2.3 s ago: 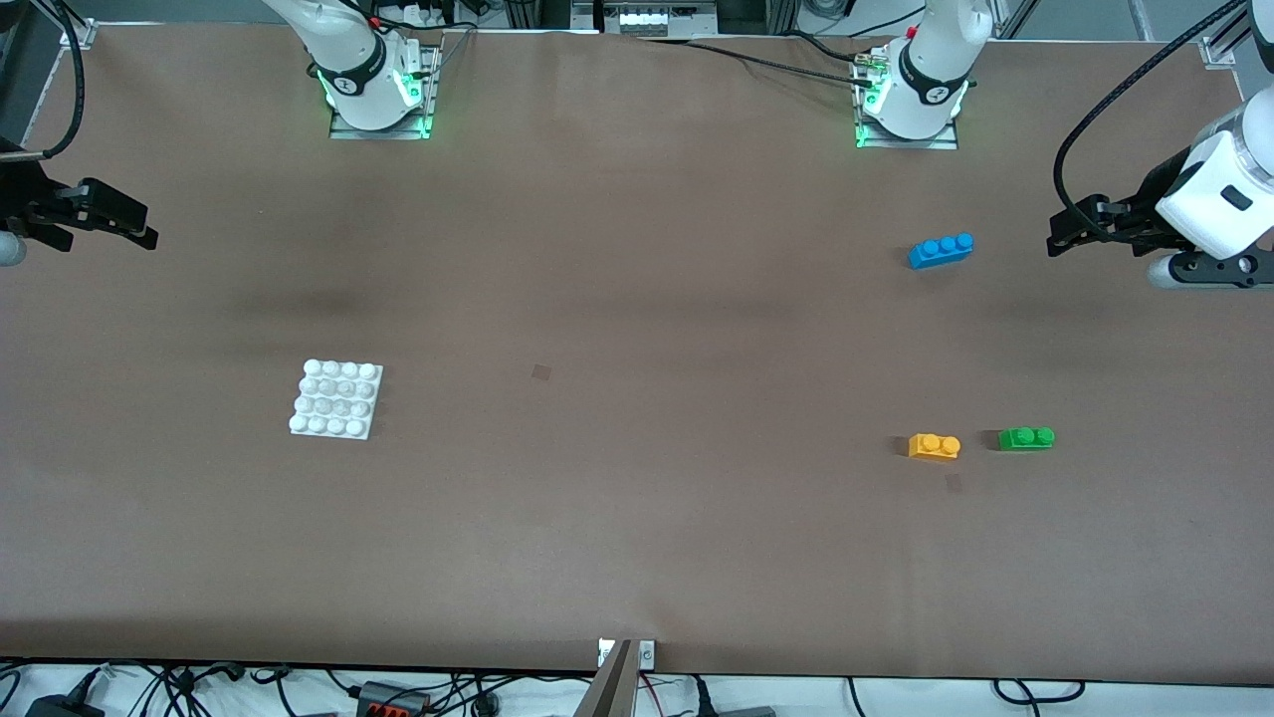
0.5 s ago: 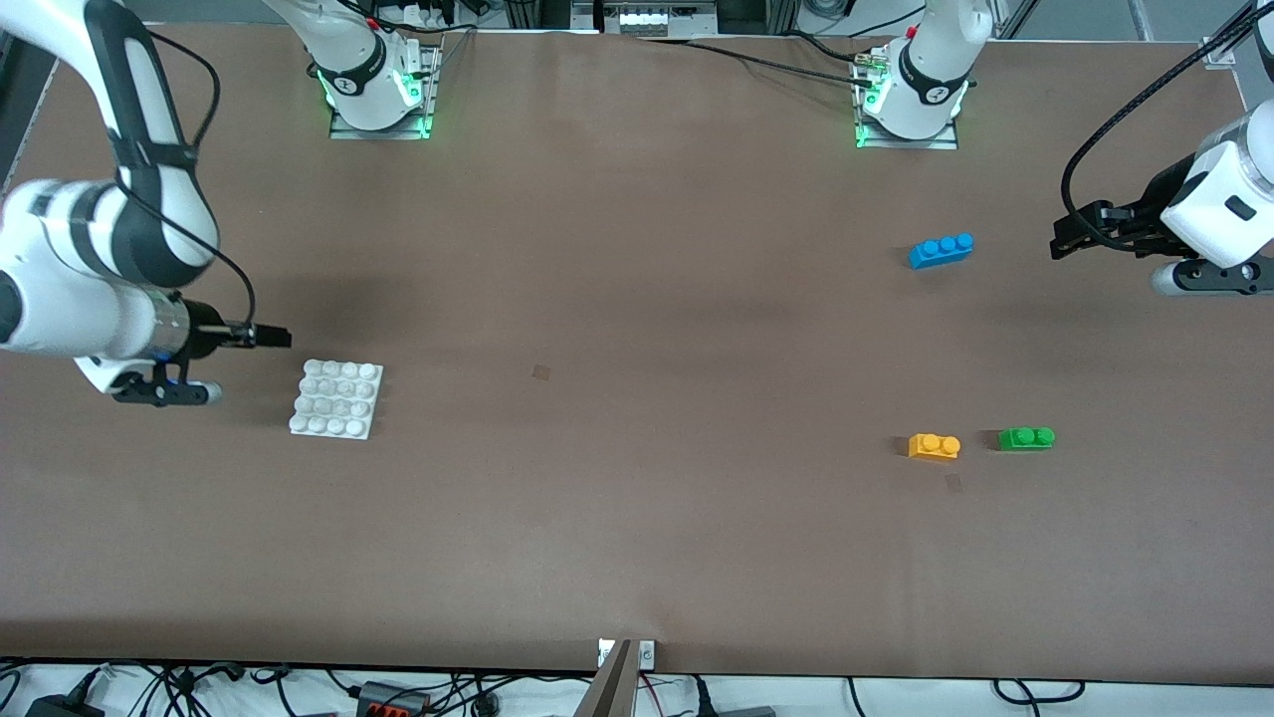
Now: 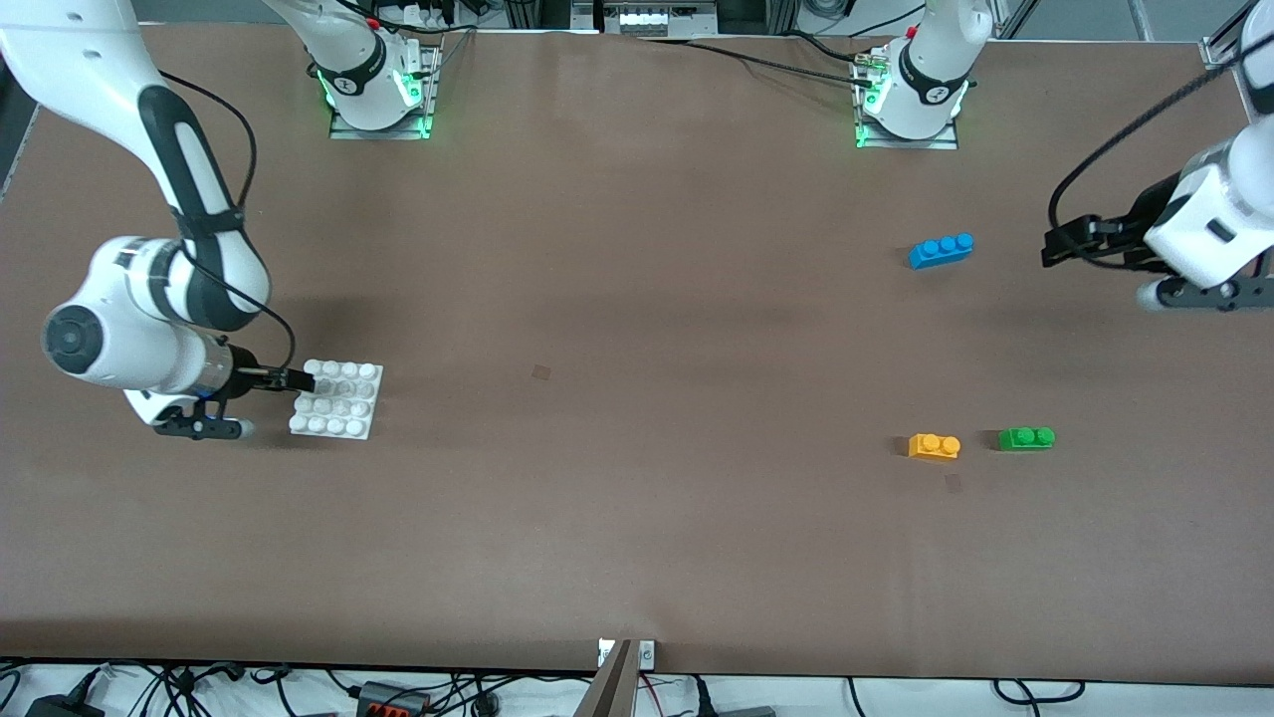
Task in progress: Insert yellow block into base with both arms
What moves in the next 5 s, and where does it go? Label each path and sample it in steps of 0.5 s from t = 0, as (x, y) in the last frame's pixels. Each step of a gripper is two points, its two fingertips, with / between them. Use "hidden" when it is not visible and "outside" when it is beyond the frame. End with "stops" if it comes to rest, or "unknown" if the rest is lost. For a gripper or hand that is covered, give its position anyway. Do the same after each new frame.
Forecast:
white studded base: (336, 398) (336, 399) (338, 400) (338, 400) (347, 399) (363, 397) (419, 388) (495, 377) (585, 366) (653, 354) (674, 351)
robot's left gripper: (1046, 260)/(1121, 259) (992, 311)/(1057, 311) (960, 377)/(1018, 378) (944, 418)/(1000, 420) (936, 437)/(991, 441) (912, 438)/(967, 445) (914, 445)/(968, 451) (910, 449)/(963, 455) (909, 448)/(962, 455) stops
robot's right gripper: (257, 382)/(307, 386) (288, 389)/(337, 391) (295, 390)/(343, 391) (298, 391)/(339, 393) (306, 393)/(342, 394) (321, 393)/(352, 394) (378, 390)/(411, 385) (454, 374)/(486, 373) (544, 363)/(575, 362) (619, 347)/(650, 346) (641, 341)/(674, 340)

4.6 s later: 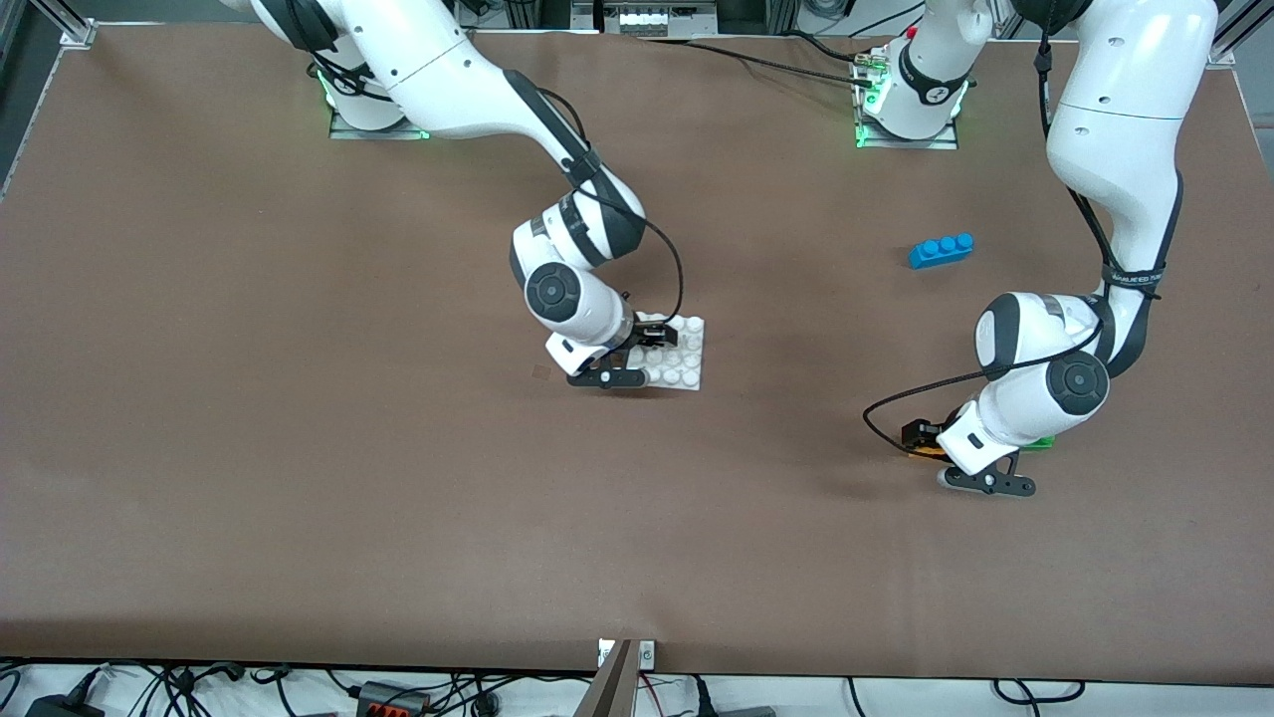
yellow block: (934, 446) (932, 446) (924, 435) hidden hidden (701, 347) (698, 340) (689, 332) stops
robot's left gripper: (908, 446)/(957, 453) (913, 448)/(951, 454) (908, 436)/(946, 443) (810, 390)/(851, 397) (716, 357)/(756, 368) (673, 348)/(711, 356) (672, 343)/(710, 348) (669, 340)/(707, 345) stops
robot's right gripper: (627, 345)/(657, 345) (640, 343)/(678, 342) (588, 348)/(643, 349) (395, 313)/(466, 319) (217, 282)/(294, 281) (114, 264)/(193, 257) (61, 202)/(146, 197) (62, 229)/(143, 227) (71, 238)/(151, 236) stops

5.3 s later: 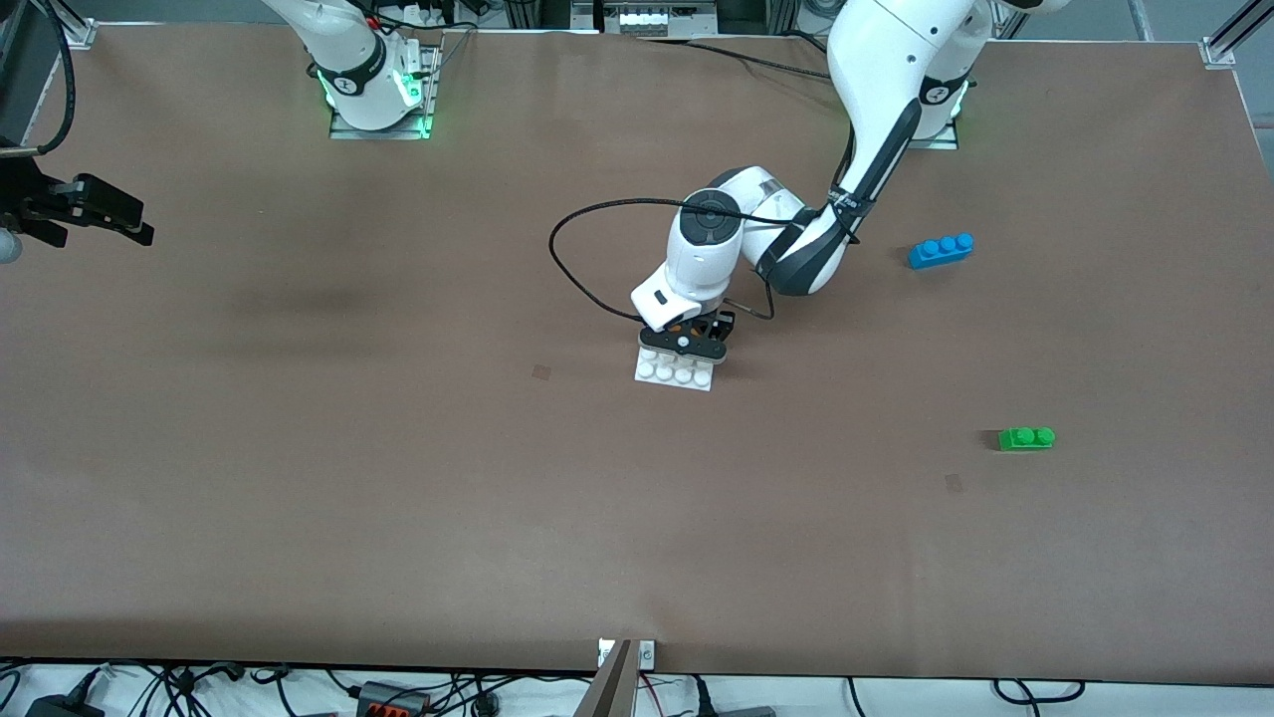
robot's left gripper: (662, 333)/(699, 341) (662, 334)/(699, 341) (660, 332)/(696, 338) (658, 331)/(696, 338) (652, 330)/(704, 339) (705, 343)/(763, 345) (830, 362)/(891, 372) (889, 360)/(952, 372) (1030, 336)/(1103, 335) (1064, 286)/(1141, 283) (1037, 286)/(1114, 283)

